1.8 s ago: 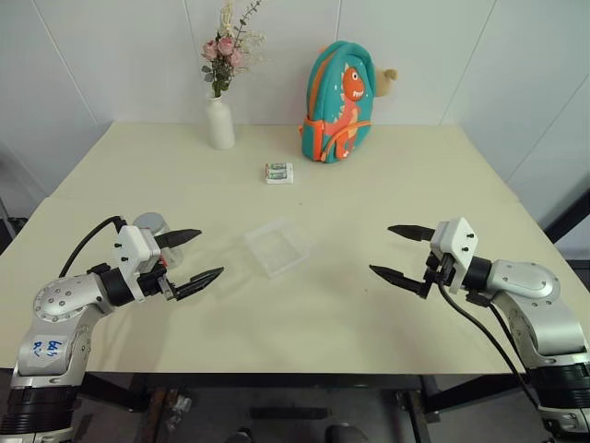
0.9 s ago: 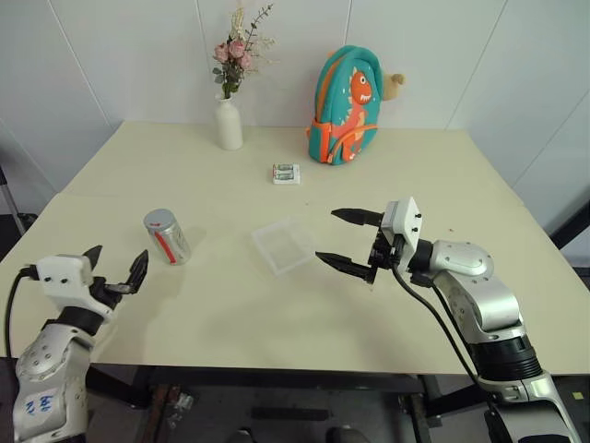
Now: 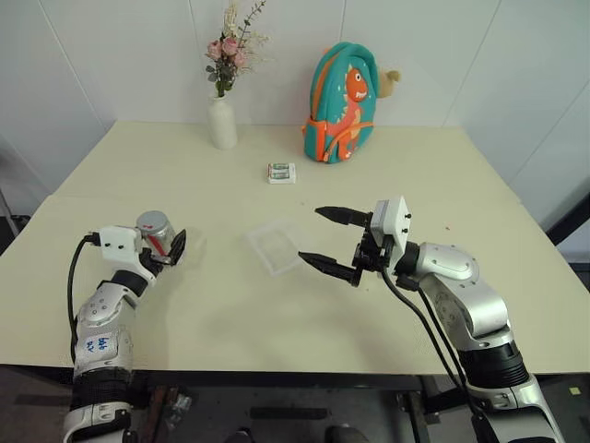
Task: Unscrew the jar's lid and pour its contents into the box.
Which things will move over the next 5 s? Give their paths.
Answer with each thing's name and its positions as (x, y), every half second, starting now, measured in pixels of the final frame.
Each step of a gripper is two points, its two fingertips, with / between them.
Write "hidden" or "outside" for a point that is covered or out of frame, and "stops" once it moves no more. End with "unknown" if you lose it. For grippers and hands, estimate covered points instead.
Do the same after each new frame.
silver jar with red stripe: (161, 239) (167, 234) (241, 247) (270, 248) (277, 253) (282, 261) (284, 263) (281, 261) (279, 258) stops
gray lid with red mark: (152, 221) (158, 215) (236, 224) (268, 223) (276, 228) (283, 236) (285, 237) (281, 234) (278, 230) stops
left gripper: (146, 226)/(185, 229) (151, 221)/(184, 224) (238, 229)/(256, 245) (270, 230)/(286, 252) (277, 235)/(293, 259) (284, 241)/(299, 267) (287, 243)/(302, 270) (283, 241)/(299, 266) (281, 238)/(297, 262) stops
right gripper: (314, 210)/(298, 253) (313, 213)/(297, 256) (274, 193)/(255, 232) (265, 198)/(246, 236) (266, 208)/(255, 244) (268, 217)/(267, 251) (265, 219)/(260, 264) (256, 210)/(253, 256) (252, 204)/(251, 249) (281, 198)/(280, 239) (295, 197)/(293, 236)

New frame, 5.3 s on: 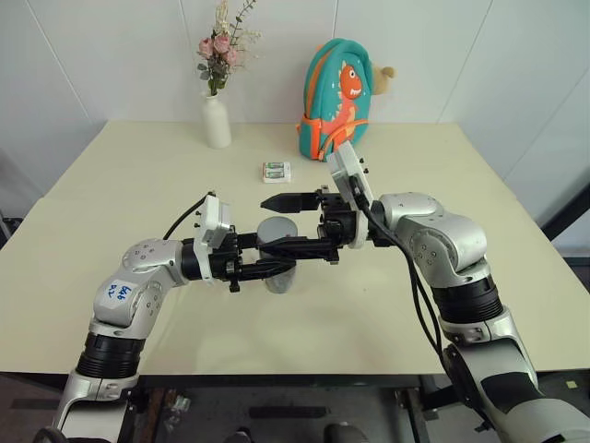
right gripper: (260, 205)/(257, 246) (276, 203)/(272, 242) (316, 197)/(312, 233) (286, 197)/(284, 238) (260, 205)/(256, 246) (285, 204)/(283, 243) (294, 203)/(294, 243) (261, 201)/(260, 242) (259, 200)/(256, 240) (278, 200)/(278, 240) (282, 206)/(286, 245)

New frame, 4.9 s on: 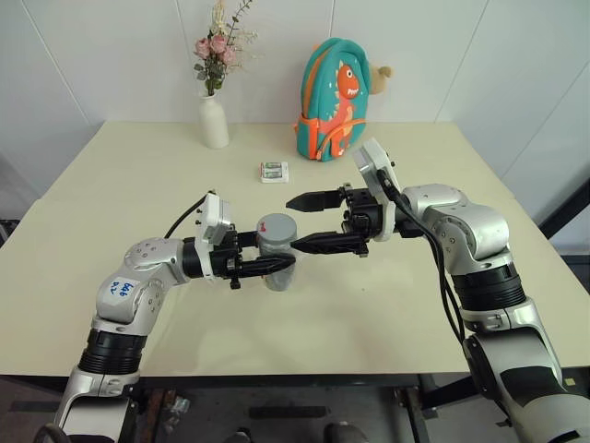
silver jar with red stripe: (277, 255) (277, 255) (277, 255) (263, 249) (248, 228) (241, 212) (236, 198) (240, 162) (267, 158) (230, 168) (140, 203)
gray lid with red mark: (277, 228) (277, 227) (276, 227) (339, 209) (370, 244) (372, 250) (377, 251) (379, 251) (383, 252) (380, 252) (372, 250)
left gripper: (279, 236)/(296, 259) (279, 236)/(296, 259) (279, 236)/(296, 258) (264, 232)/(281, 254) (250, 212)/(267, 230) (242, 199)/(259, 215) (234, 189)/(254, 208) (237, 175)/(259, 157) (275, 154)/(289, 162) (232, 176)/(242, 154) (126, 191)/(153, 193)
right gripper: (285, 205)/(289, 245) (269, 209)/(273, 248) (267, 211)/(269, 239) (337, 196)/(327, 216) (372, 231)/(356, 248) (364, 231)/(346, 255) (339, 228)/(324, 264) (341, 230)/(325, 264) (335, 229)/(317, 259) (335, 232)/(317, 261) (334, 235)/(317, 268)

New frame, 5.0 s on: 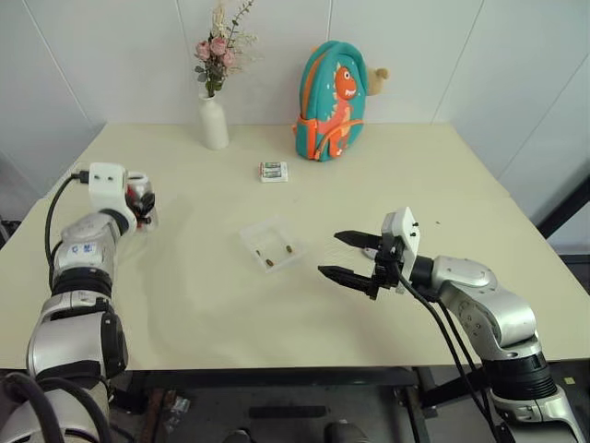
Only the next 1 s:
silver jar with red stripe: (140, 203) (133, 220) (133, 220)
left gripper: (126, 191)/(153, 193) (112, 205)/(155, 208) (102, 233)/(147, 235)

